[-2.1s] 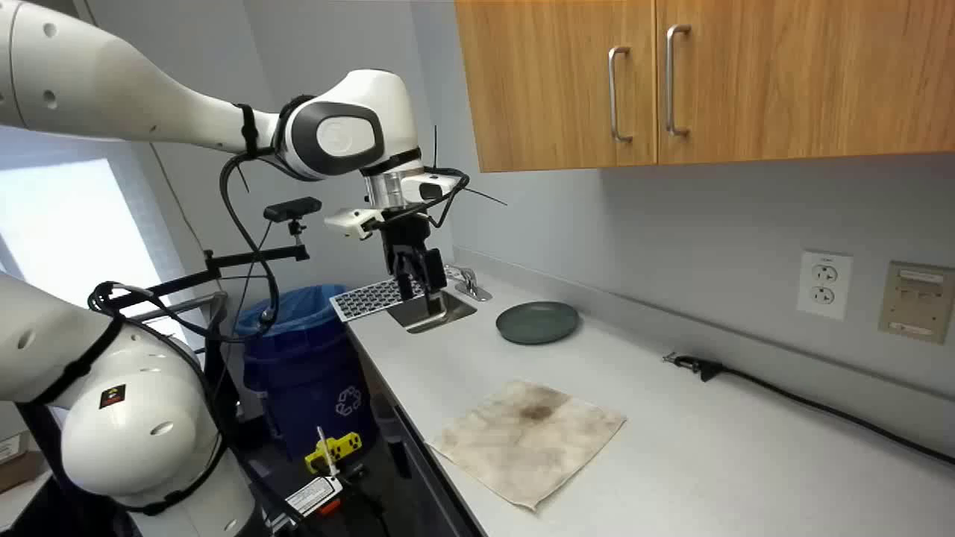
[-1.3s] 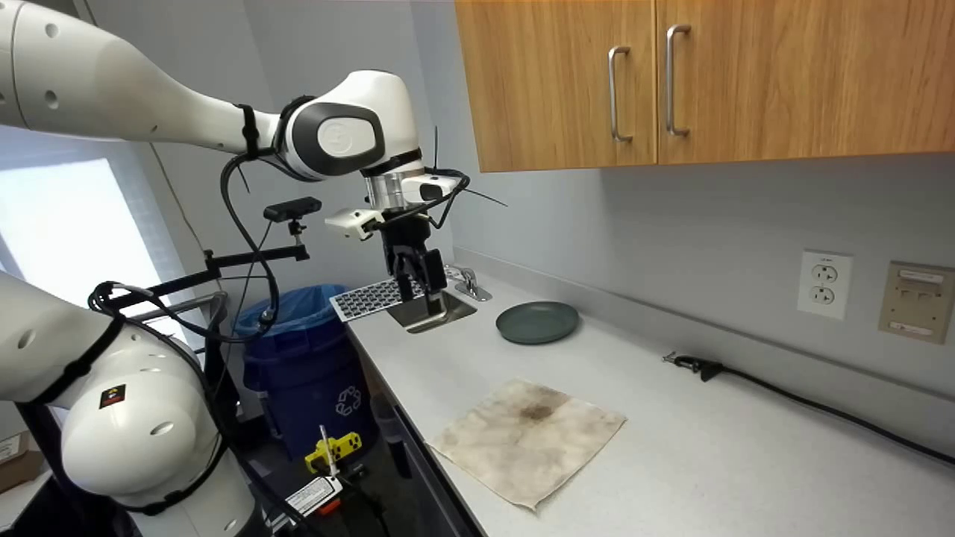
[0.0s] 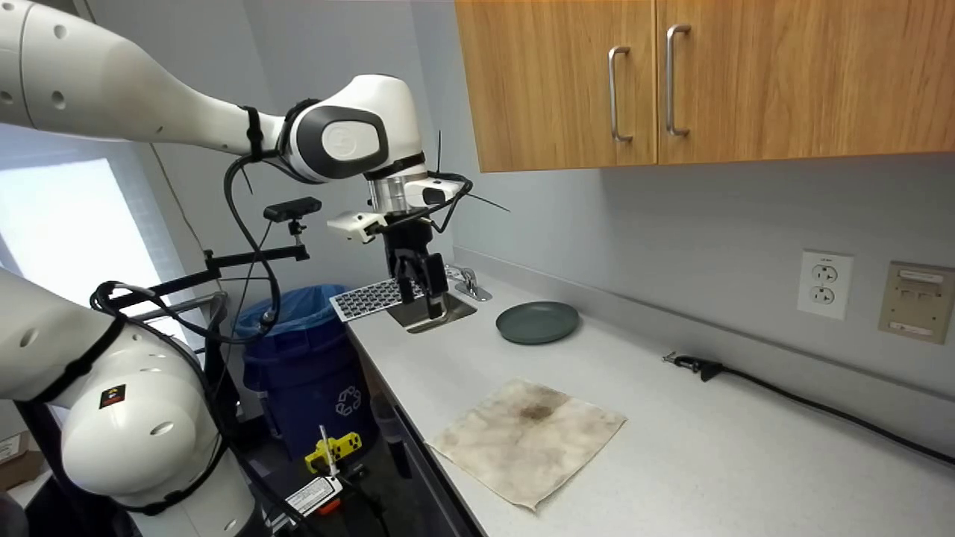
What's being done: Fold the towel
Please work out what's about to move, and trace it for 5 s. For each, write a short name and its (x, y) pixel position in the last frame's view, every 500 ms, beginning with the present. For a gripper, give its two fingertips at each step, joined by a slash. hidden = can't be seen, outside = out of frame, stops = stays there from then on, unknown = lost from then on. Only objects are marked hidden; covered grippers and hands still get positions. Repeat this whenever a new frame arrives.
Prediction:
gripper: (436, 316)/(411, 304) (447, 339)/(423, 322) (470, 381)/(448, 357) (490, 406)/(469, 378) (491, 406)/(470, 378) (490, 408)/(469, 380) (497, 420)/(474, 390) (508, 429)/(483, 398) (509, 428)/(484, 398) (507, 432)/(482, 401) (516, 444)/(490, 413)

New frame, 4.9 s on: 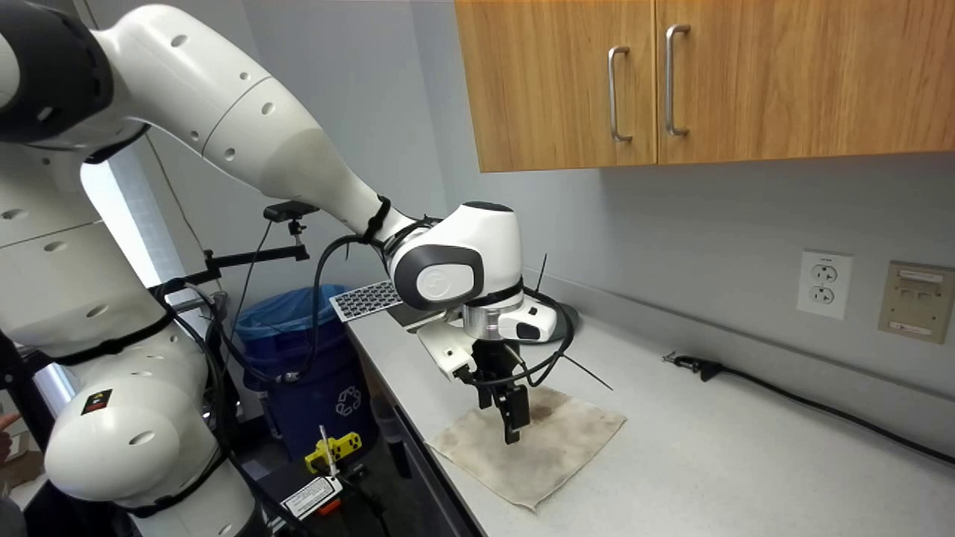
gripper: (512, 440)/(487, 409) (527, 455)/(501, 423) (542, 480)/(514, 444) (550, 502)/(521, 461) (553, 505)/(524, 464) (553, 507)/(523, 466) (545, 506)/(517, 464) (547, 506)/(518, 464) (548, 506)/(519, 464) (543, 516)/(515, 473) (542, 519)/(514, 476)

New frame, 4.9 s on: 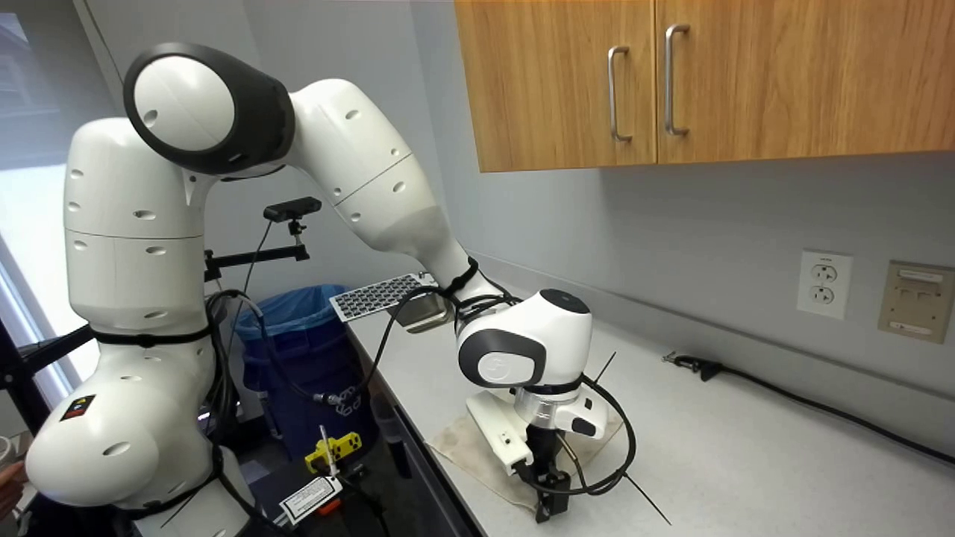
gripper: (542, 519)/(514, 476) (523, 508)/(507, 481) (510, 486)/(509, 484) (514, 495)/(509, 487) (529, 512)/(510, 480) (537, 522)/(513, 479) (531, 519)/(514, 486) (527, 505)/(524, 498) (533, 499)/(532, 498) (545, 466)/(545, 466) (531, 431)/(531, 431)

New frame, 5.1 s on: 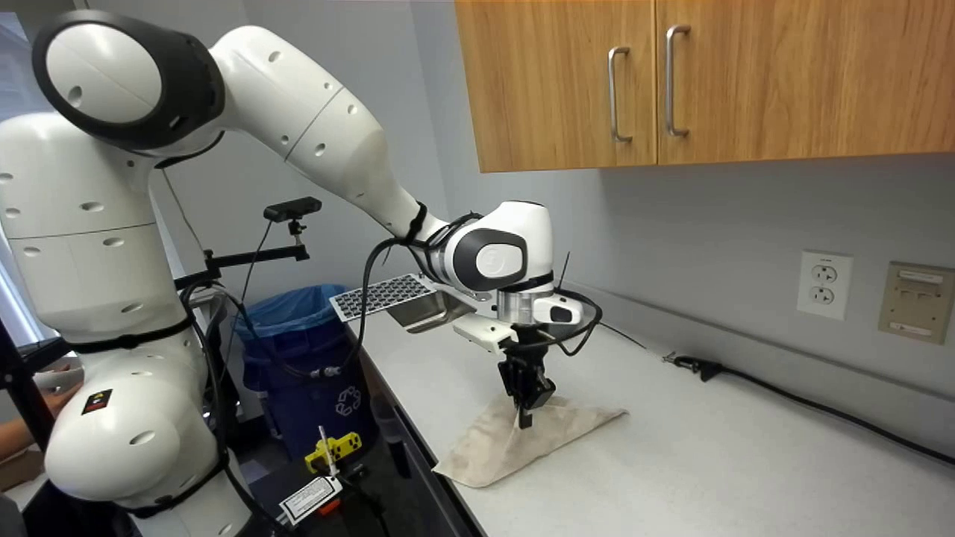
gripper: (527, 427)/(526, 426) (504, 405)/(503, 405) (502, 392)/(501, 392) (507, 388)/(506, 388) (507, 395)/(506, 395) (505, 391)/(505, 390) (498, 385)/(498, 384) (501, 383)/(498, 382) (506, 387)/(505, 387) (509, 386)/(504, 384) (517, 384)/(495, 377)

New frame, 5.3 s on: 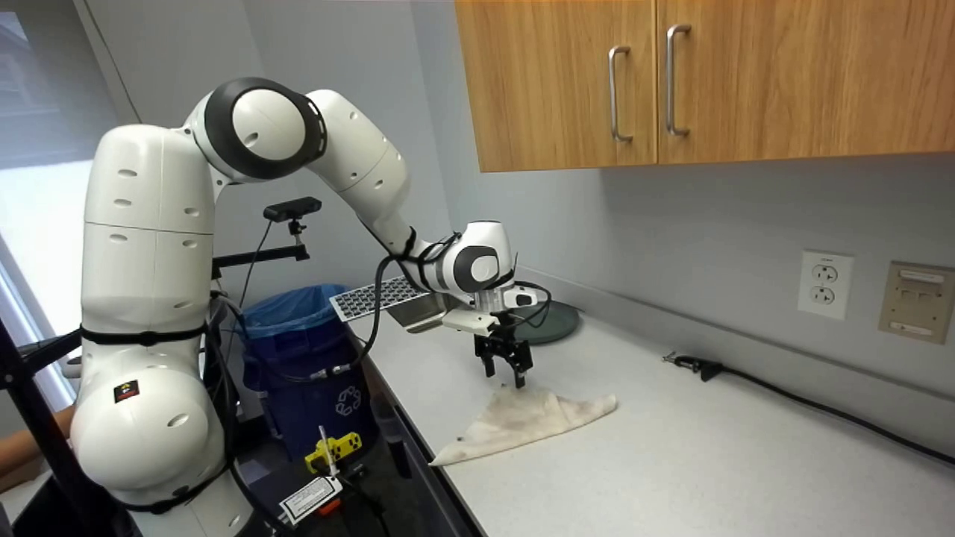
stained beige towel: (521, 422) (521, 422) (521, 422) (521, 422) (521, 422) (521, 422) (521, 422) (521, 422) (518, 426) (506, 439) (505, 442)
gripper: (520, 386)/(492, 376) (514, 403)/(487, 391) (499, 428)/(473, 412) (481, 450)/(456, 431) (471, 453)/(450, 431) (468, 462)/(448, 439) (465, 471)/(449, 451) (460, 461)/(456, 457) (461, 467)/(460, 466) (452, 484)/(452, 483) (445, 496)/(444, 495)

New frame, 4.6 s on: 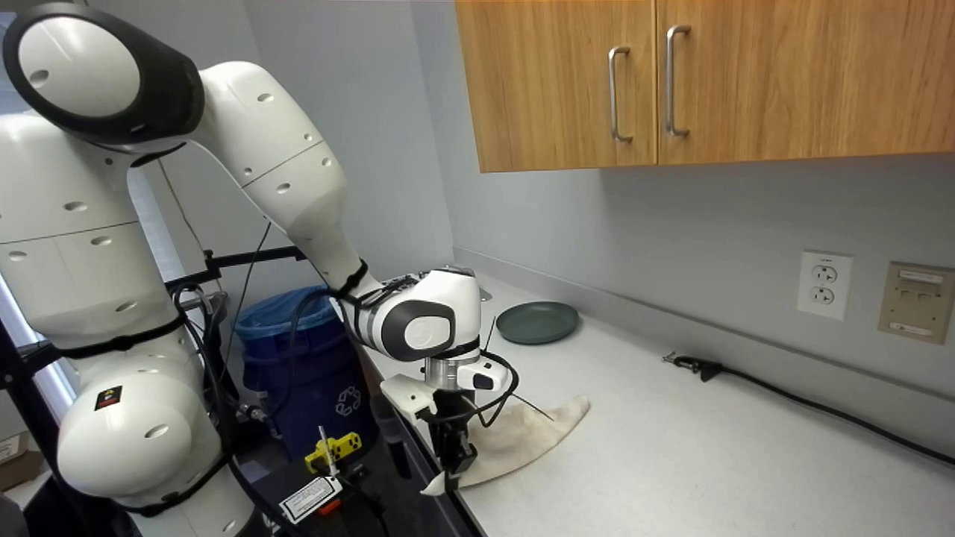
gripper: (452, 488)/(451, 487) (442, 494)/(441, 493) (445, 459)/(444, 458) (472, 424)/(471, 424) (497, 419)/(496, 418) (516, 406)/(515, 405) (517, 412)/(516, 412) (528, 416)/(523, 412) (537, 417)/(519, 403) (539, 410)/(517, 394) (520, 409)/(509, 400)

